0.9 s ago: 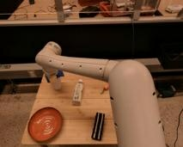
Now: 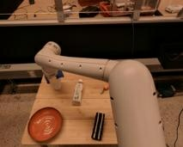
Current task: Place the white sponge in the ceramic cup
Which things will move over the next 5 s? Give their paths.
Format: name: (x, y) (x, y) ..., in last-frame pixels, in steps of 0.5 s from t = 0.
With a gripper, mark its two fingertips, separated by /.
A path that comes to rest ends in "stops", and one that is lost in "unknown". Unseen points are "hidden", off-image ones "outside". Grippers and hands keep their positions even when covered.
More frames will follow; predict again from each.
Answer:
robot's right gripper: (50, 81)/(49, 80) (50, 81)/(49, 80) (50, 82)/(49, 80) (50, 83)/(49, 80) (50, 83)/(49, 81) (50, 84)/(49, 81) (50, 84)/(49, 82) (51, 86)/(48, 82) (53, 89)/(46, 79) (54, 91)/(44, 77) (55, 92)/(44, 77)

